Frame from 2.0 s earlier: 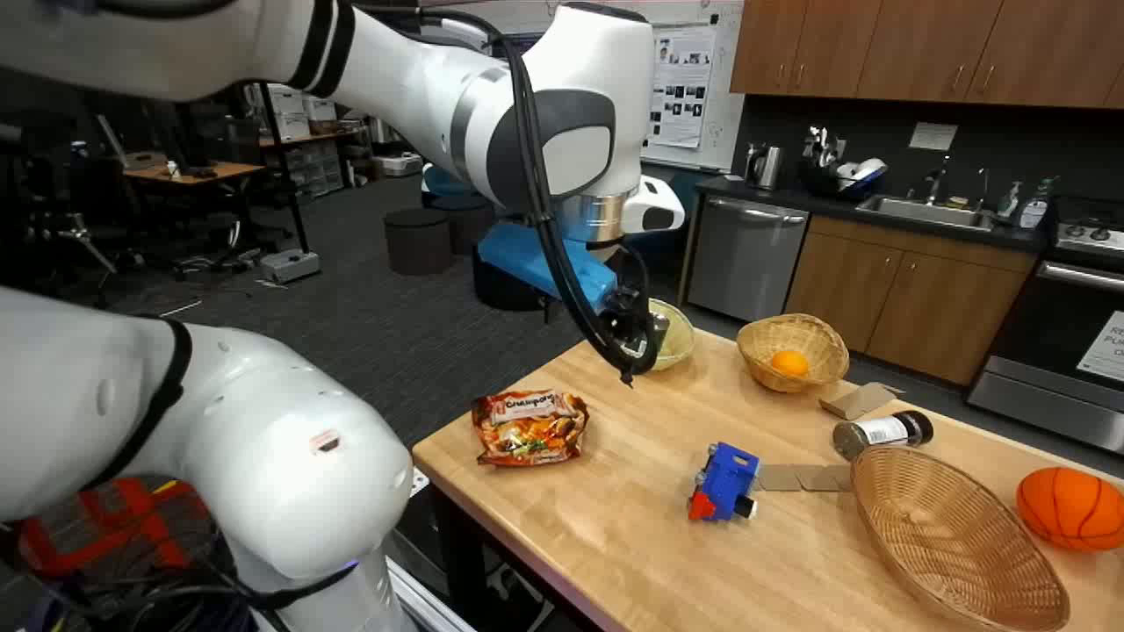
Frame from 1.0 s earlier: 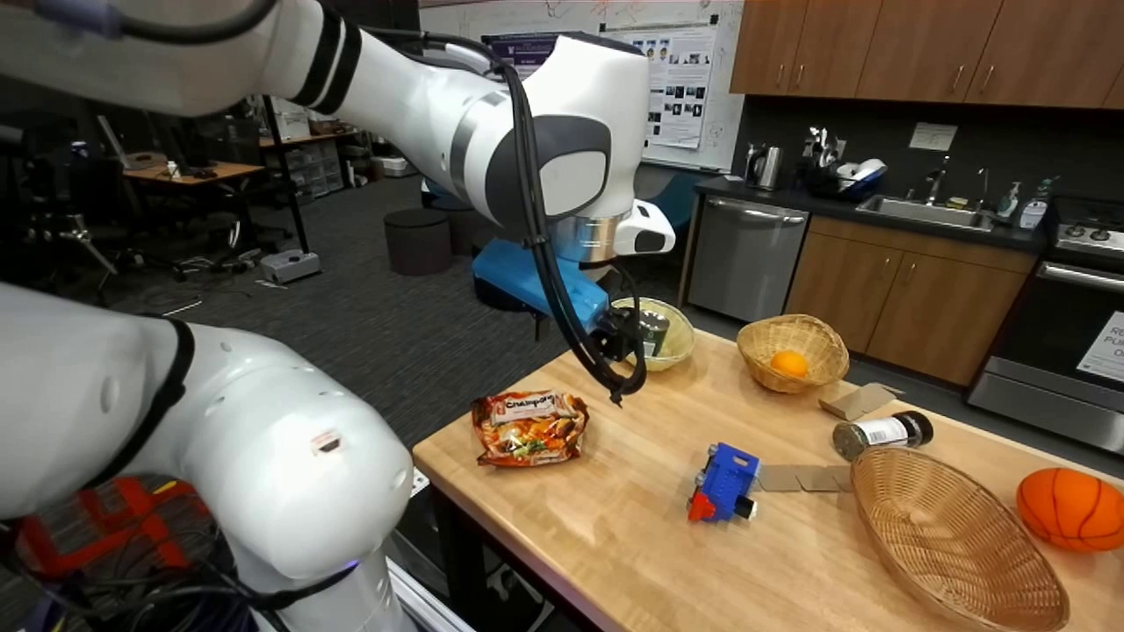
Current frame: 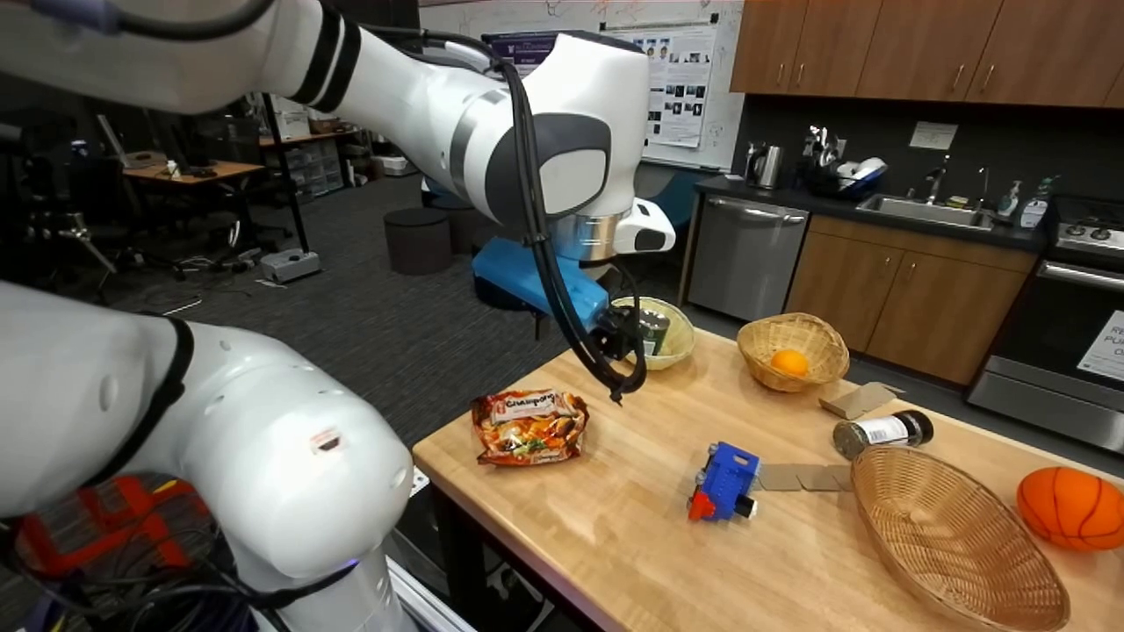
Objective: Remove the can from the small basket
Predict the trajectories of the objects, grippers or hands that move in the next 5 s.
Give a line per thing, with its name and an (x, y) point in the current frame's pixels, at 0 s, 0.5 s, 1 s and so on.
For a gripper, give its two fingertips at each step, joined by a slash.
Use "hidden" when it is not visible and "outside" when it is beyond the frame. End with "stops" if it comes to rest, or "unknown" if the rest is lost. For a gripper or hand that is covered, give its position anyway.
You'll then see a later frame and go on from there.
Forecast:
gripper: (599, 374)/(545, 342) (600, 372)/(546, 341) (612, 339)/(557, 314) (611, 291)/(557, 278) (616, 265)/(567, 251) (656, 293)/(607, 281) (669, 299)/(620, 288) (654, 295)/(609, 280) (655, 317)/(610, 301) (666, 335)/(620, 321) (663, 336)/(617, 322)

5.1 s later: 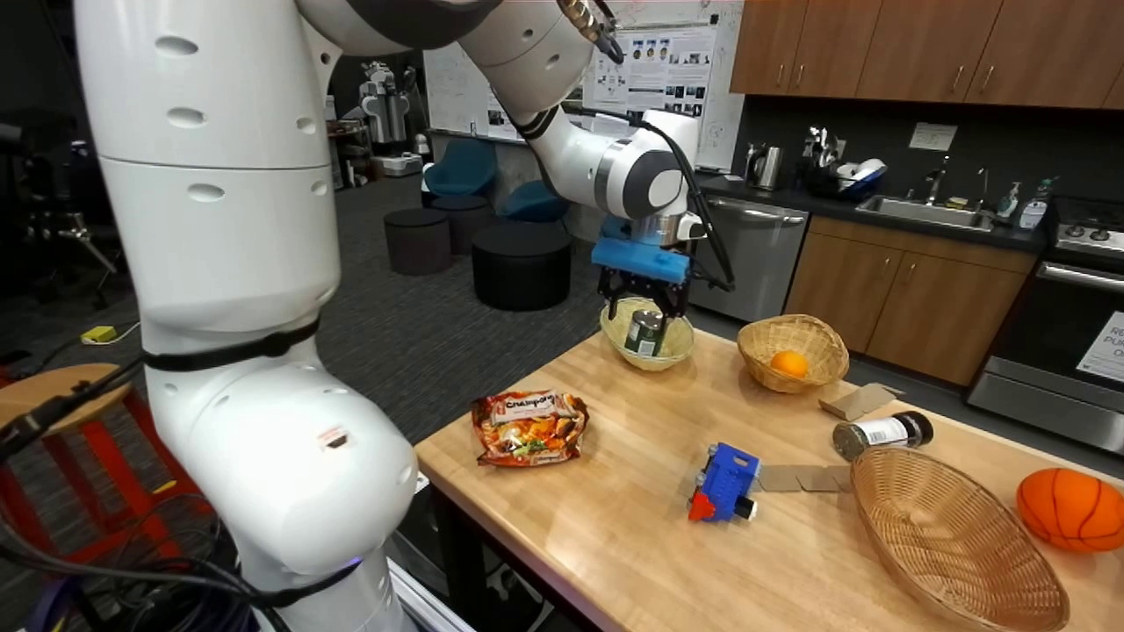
green tin can: (646, 332) (644, 331) (644, 331) (648, 325) (655, 313) (657, 317) (640, 347) (616, 367) (611, 363) (606, 359) (588, 379)
small pale green basket: (646, 334) (646, 334) (646, 334) (646, 334) (646, 334) (647, 335) (647, 345) (640, 364) (647, 366) (654, 368) (656, 368)
gripper: (660, 334)/(614, 320) (656, 330)/(611, 316) (660, 338)/(615, 324) (664, 339)/(630, 331) (673, 318)/(638, 312) (677, 323)/(642, 315) (659, 360)/(623, 348) (636, 379)/(601, 364) (646, 331)/(609, 318) (636, 353)/(600, 338) (608, 396)/(574, 377)

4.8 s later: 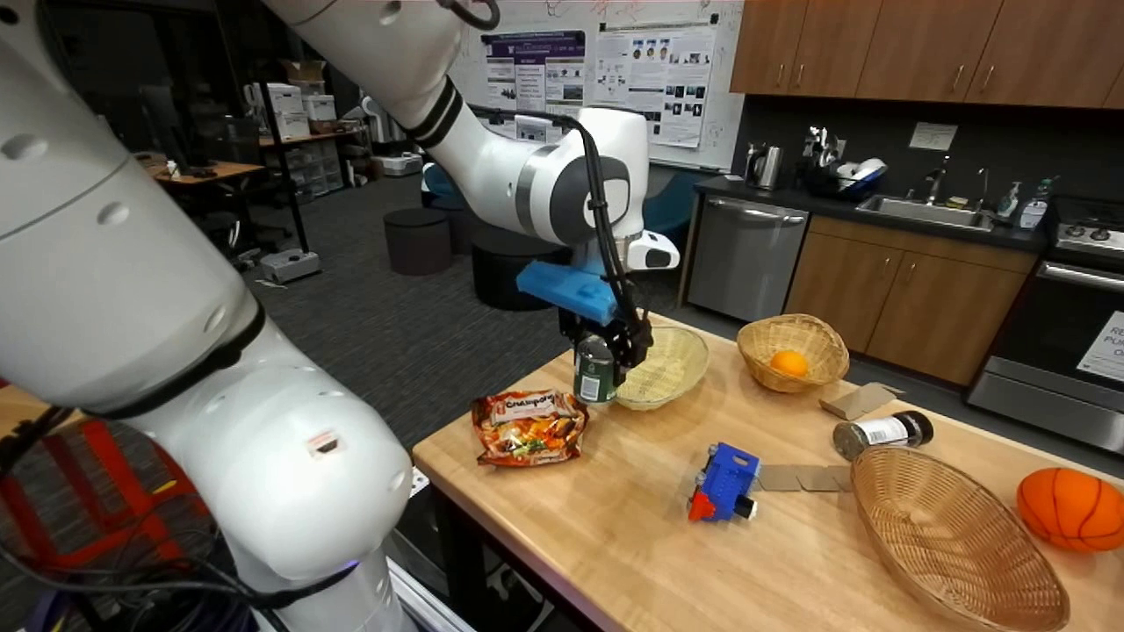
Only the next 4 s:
green tin can: (595, 370) (578, 391) (576, 391) (606, 420) (622, 437) (617, 437) stops
gripper: (618, 384)/(583, 367) (598, 406)/(565, 386) (598, 406)/(565, 386) (629, 432)/(598, 405) (648, 467)/(620, 432) (633, 451)/(605, 421) (627, 449)/(598, 420) (635, 448)/(596, 410) (644, 430)/(603, 396)

